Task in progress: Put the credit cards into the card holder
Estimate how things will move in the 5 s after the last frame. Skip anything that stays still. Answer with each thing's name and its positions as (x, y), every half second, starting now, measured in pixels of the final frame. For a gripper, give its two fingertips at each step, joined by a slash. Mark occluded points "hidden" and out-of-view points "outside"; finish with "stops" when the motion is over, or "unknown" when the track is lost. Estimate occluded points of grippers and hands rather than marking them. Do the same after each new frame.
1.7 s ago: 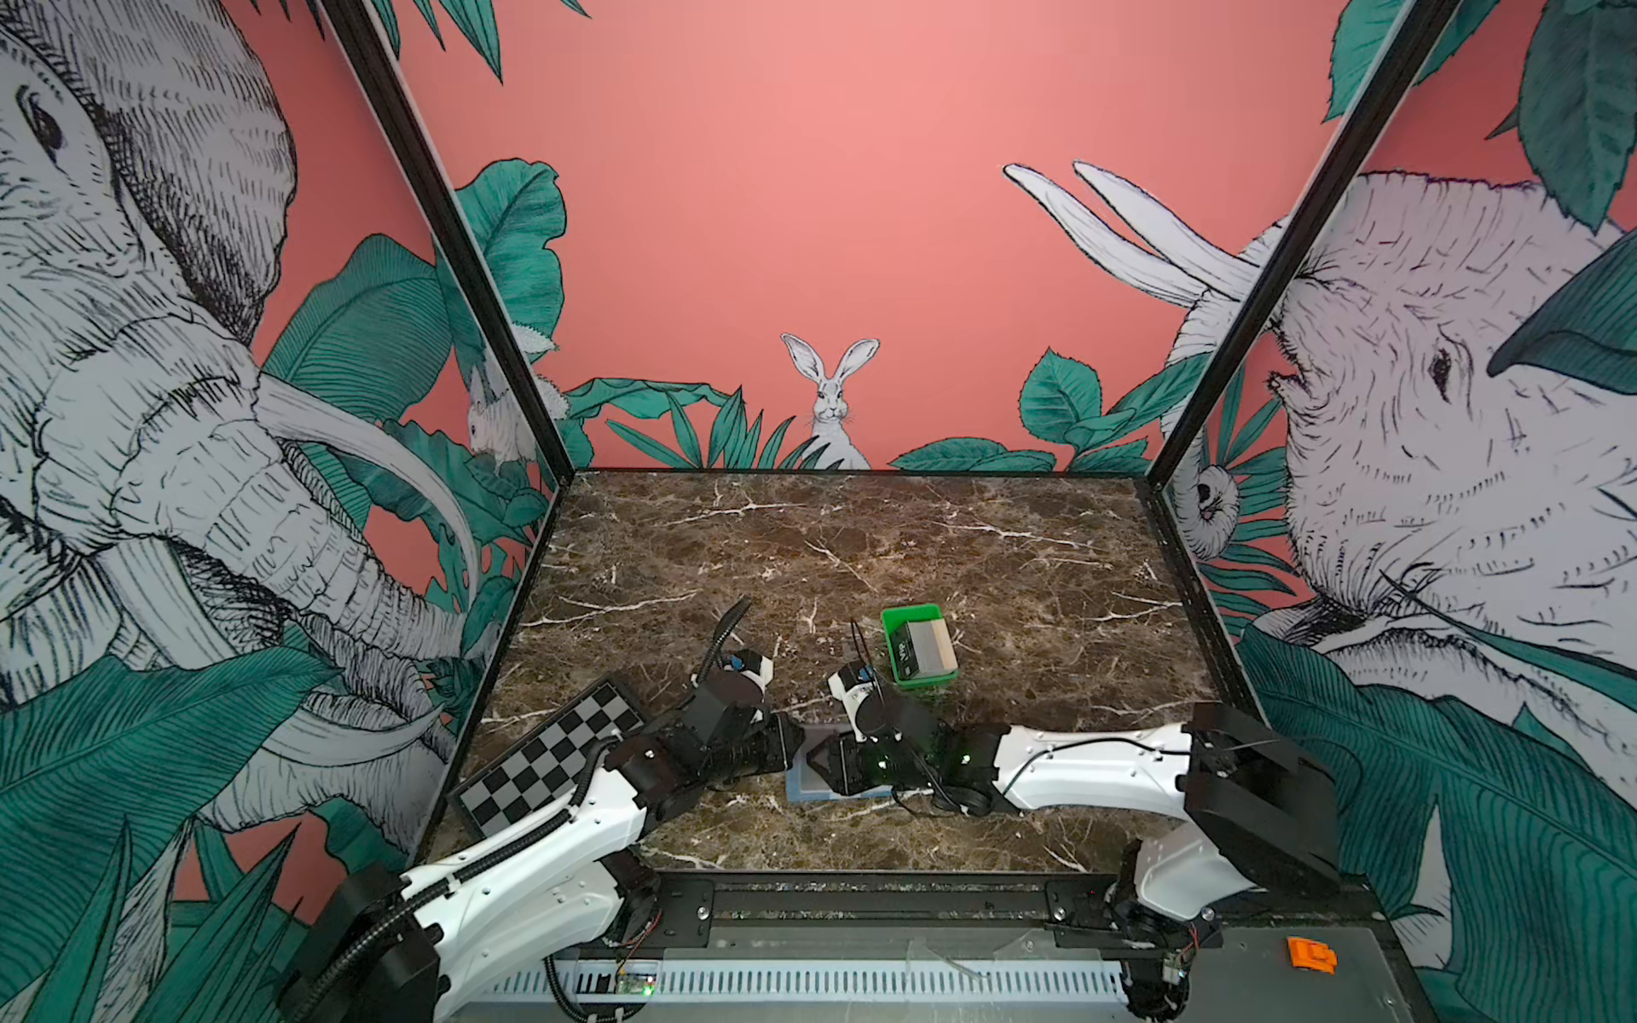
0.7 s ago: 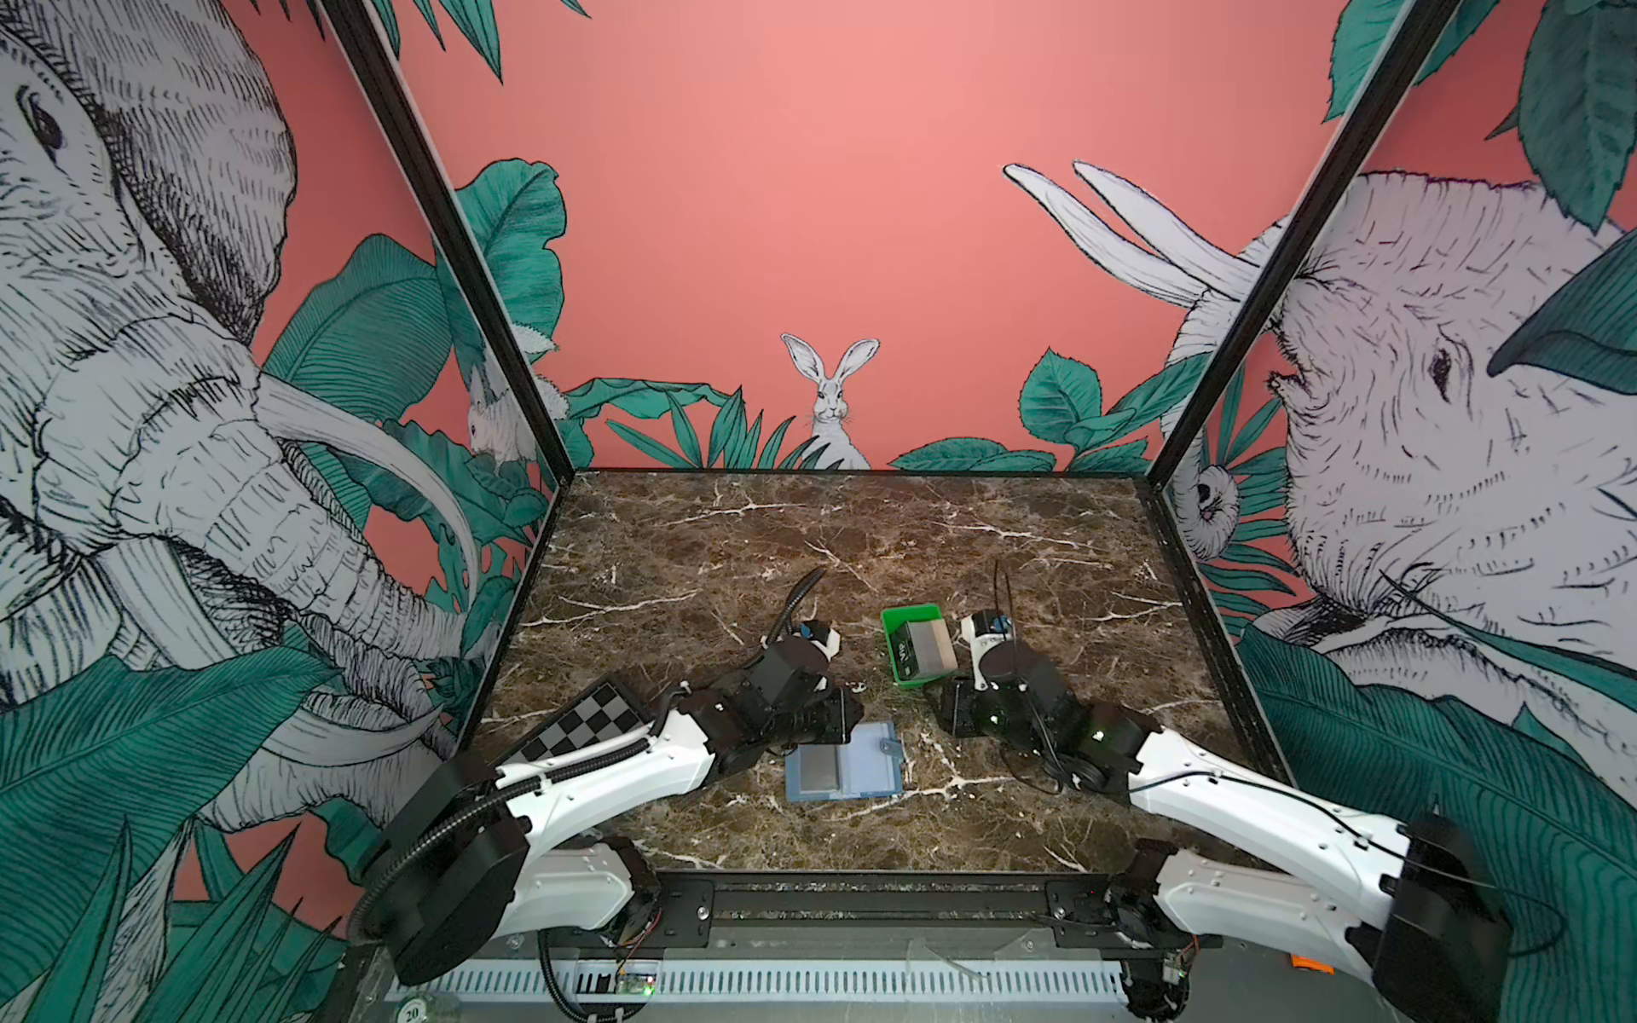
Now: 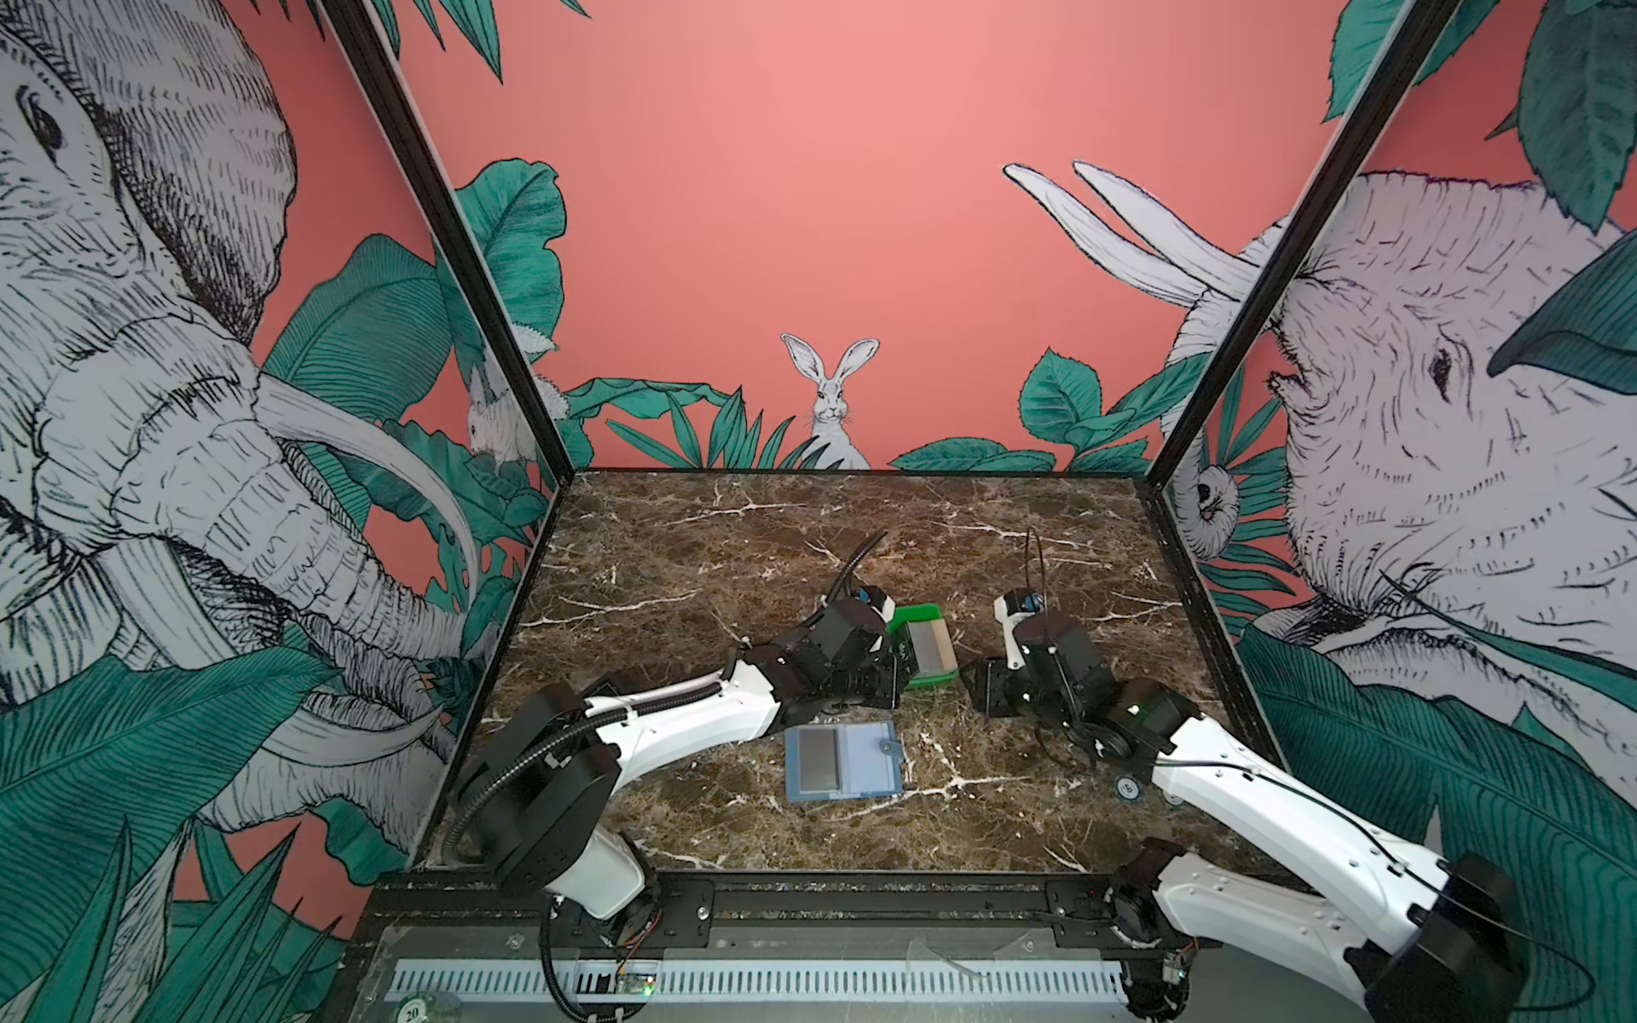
robot's left gripper: (908, 676)/(914, 676) (928, 656)/(934, 657) (911, 643)/(915, 643) stops
robot's right gripper: (962, 670)/(992, 670) (959, 645)/(987, 646) (927, 638)/(975, 639) (915, 649)/(964, 649) (912, 656)/(961, 654) (913, 658)/(963, 656) (912, 647)/(962, 645) (917, 650)/(967, 648) (923, 647)/(972, 645) (929, 636)/(943, 638) (920, 654)/(928, 655)

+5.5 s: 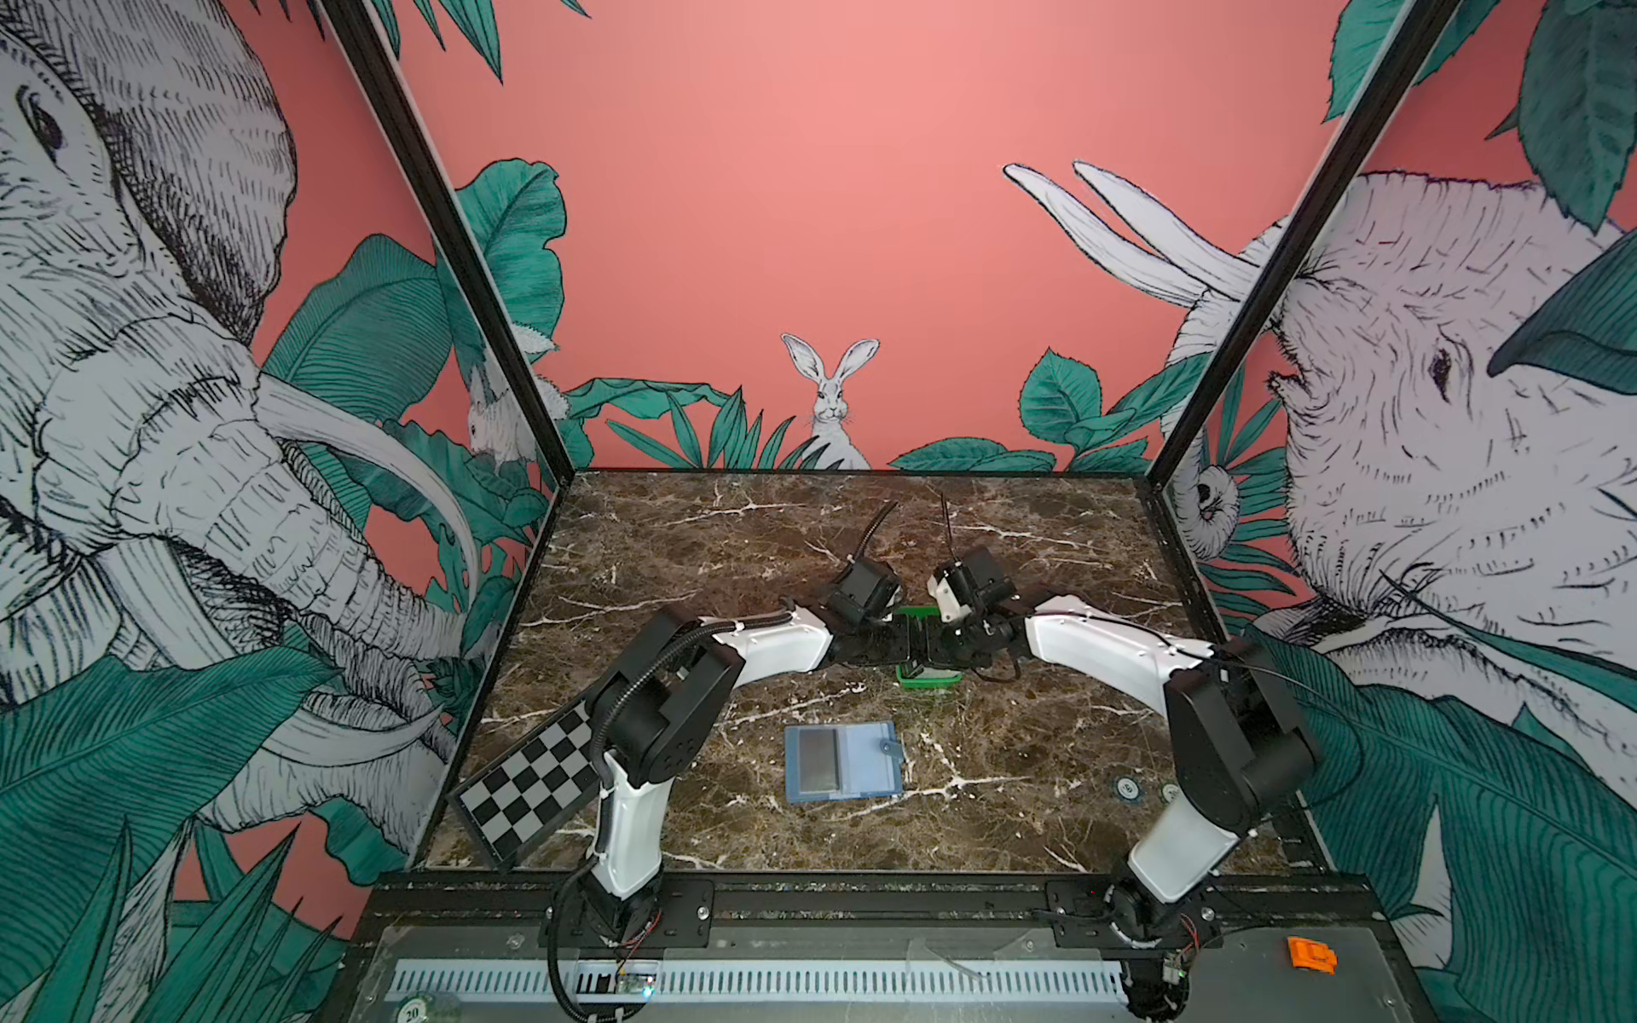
black VIP credit card: (916, 647) (916, 647) (918, 649) (923, 656) (928, 672) (914, 681) (905, 683) stops
robot's left gripper: (917, 646)/(921, 646) (907, 652)/(912, 651) (883, 672)/(889, 672) (868, 707)/(873, 706) (862, 709)/(866, 709) (871, 708)/(873, 709) (875, 706)/(878, 706) stops
robot's right gripper: (918, 657)/(922, 657) (922, 653)/(924, 653) (931, 650)/(933, 650) (940, 681)/(942, 681) (947, 699)/(948, 699) (932, 703)/(933, 703) (926, 707)/(927, 707) stops

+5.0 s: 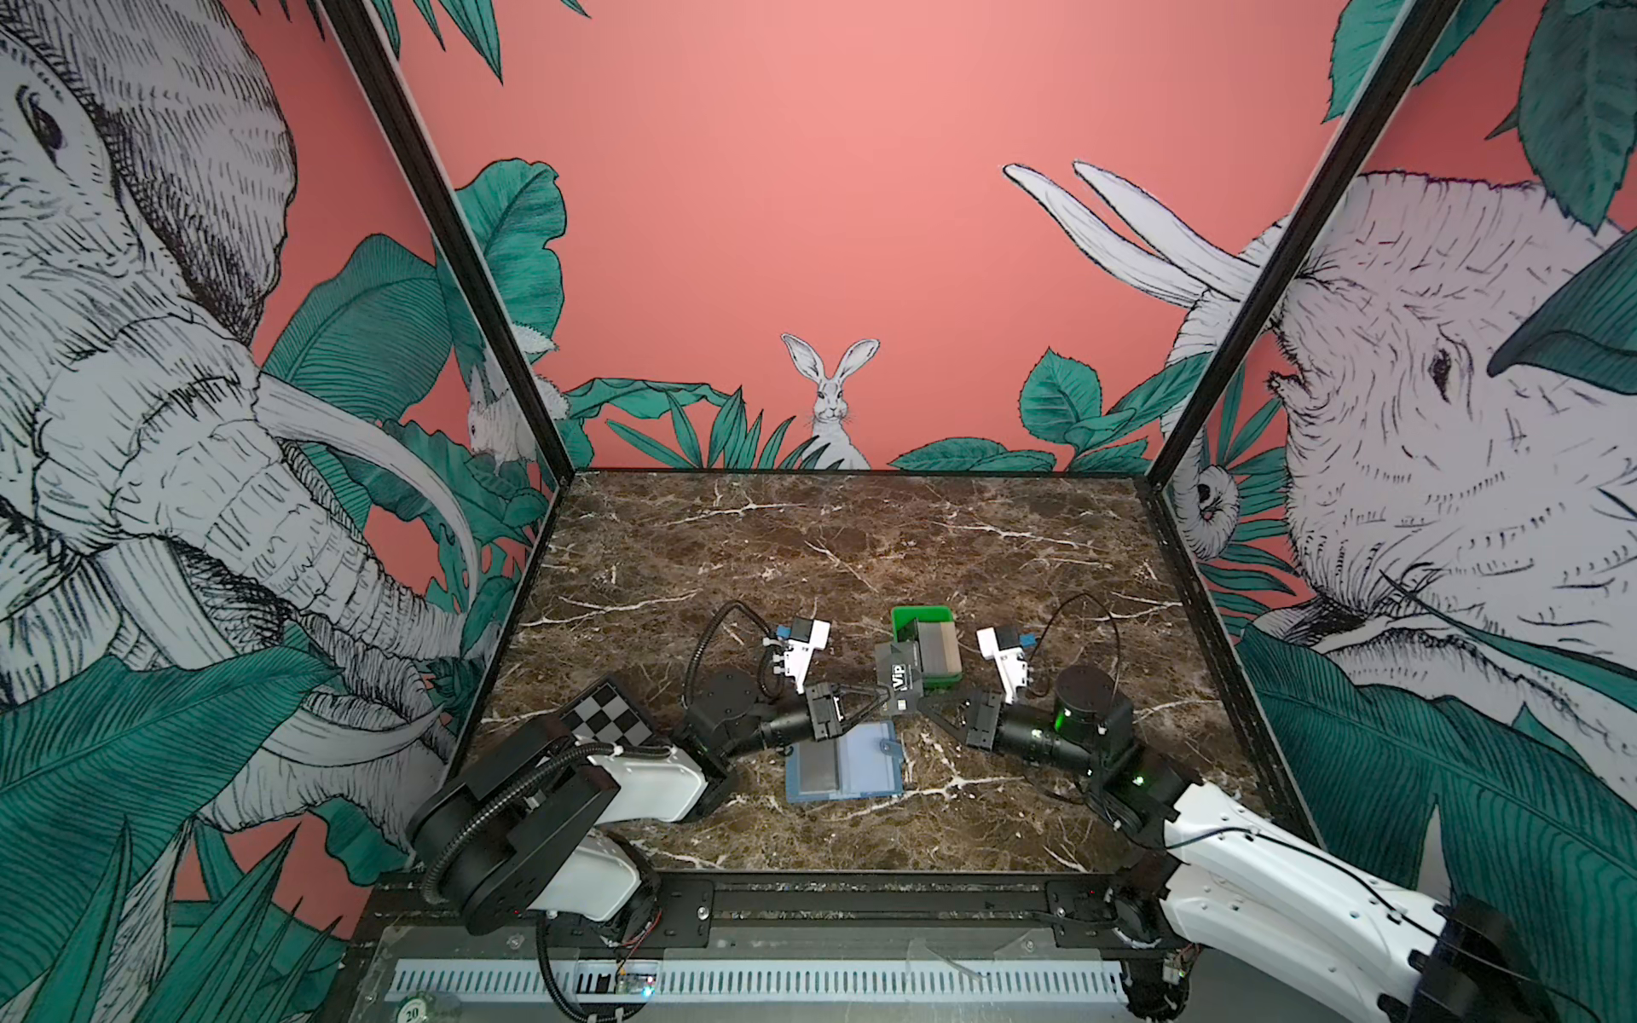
black VIP credit card: (898, 678) (892, 684) (869, 697) (848, 725) (844, 743) (841, 755) (836, 757) stops
robot's left gripper: (887, 702)/(887, 702) (884, 705)/(884, 705) (862, 711)/(862, 711) (836, 744)/(836, 744) (831, 766)/(831, 766) (830, 767)/(830, 767) stops
robot's right gripper: (918, 706)/(919, 706) (922, 714)/(926, 715) (919, 720)/(930, 722) (902, 747)/(916, 747) (892, 764)/(907, 763) (893, 771)/(907, 770) (893, 778)/(905, 777) stops

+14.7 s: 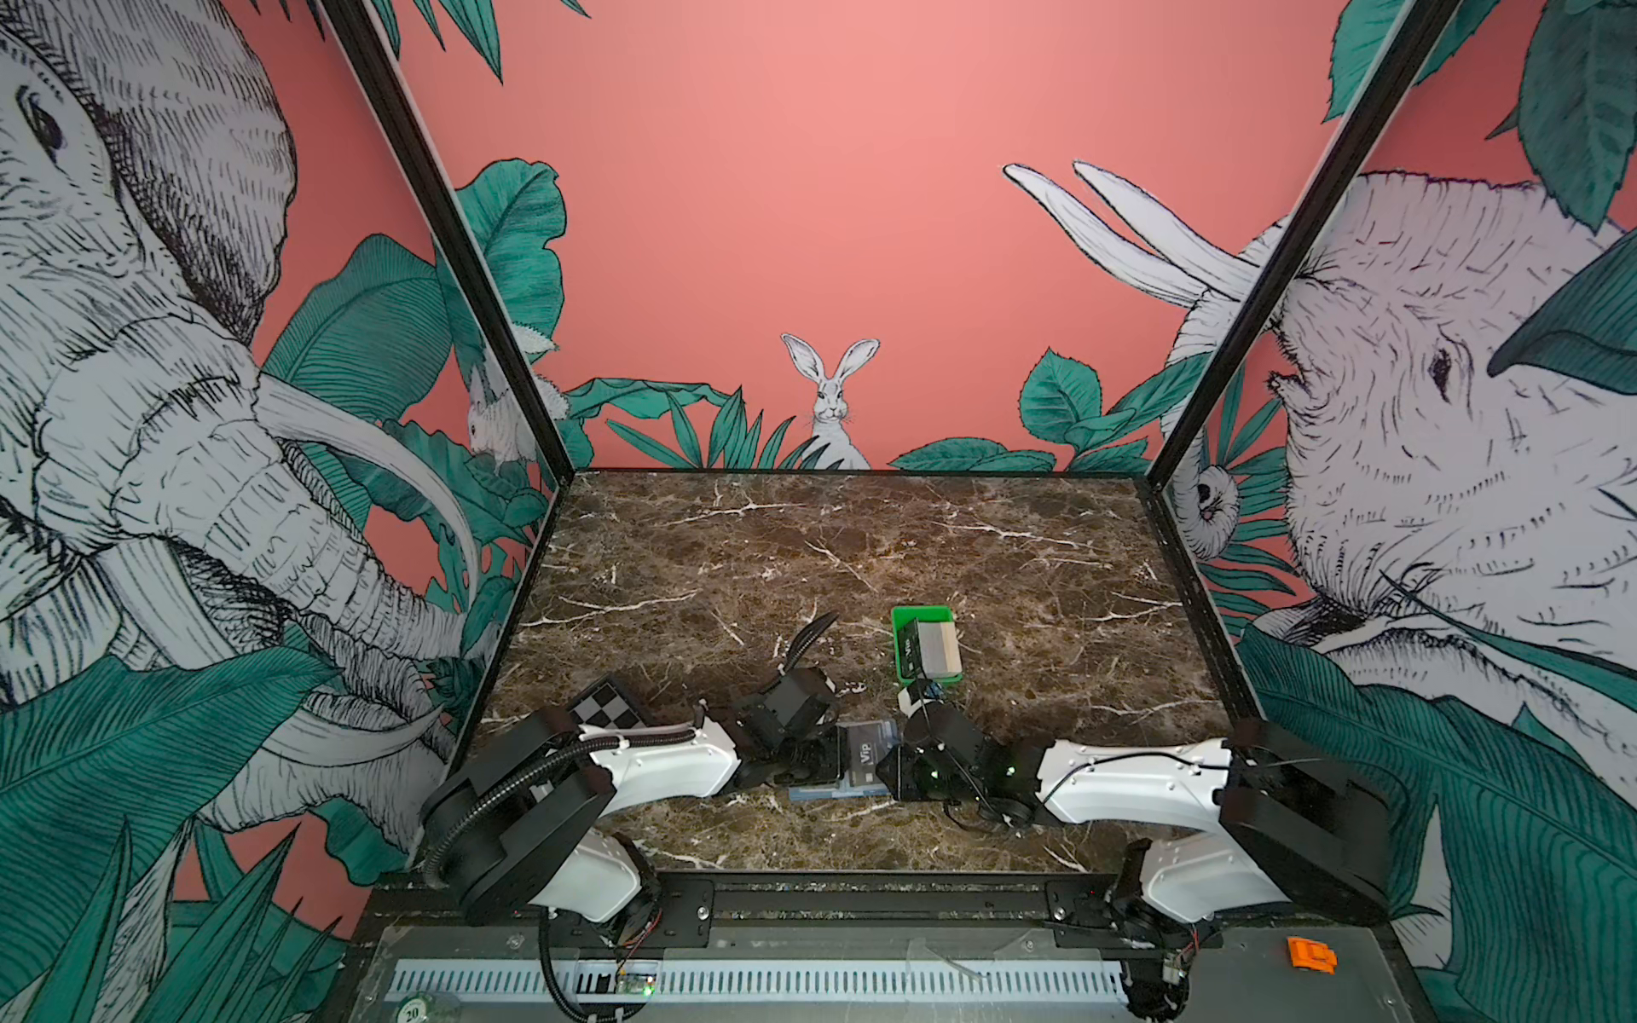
black VIP credit card: (867, 754) (867, 753) (867, 752) (859, 749) (844, 749) (824, 752) stops
robot's left gripper: (853, 765)/(855, 765) (854, 765)/(855, 765) (857, 759)/(858, 759) (852, 738)/(856, 737) (827, 727)/(831, 726) (821, 717)/(825, 716) (822, 718)/(828, 717) (833, 707)/(839, 707) (849, 681)/(855, 681) (866, 666)/(872, 668) (879, 658)/(886, 660)
robot's right gripper: (877, 770)/(889, 770) (877, 769)/(887, 770) (872, 765)/(883, 765) (862, 757)/(873, 757) (843, 749)/(856, 748) (820, 748)/(835, 746) (823, 744)/(838, 742) (866, 728)/(882, 724) (916, 731)/(938, 726) (953, 741)/(977, 735) (939, 729)/(966, 721)

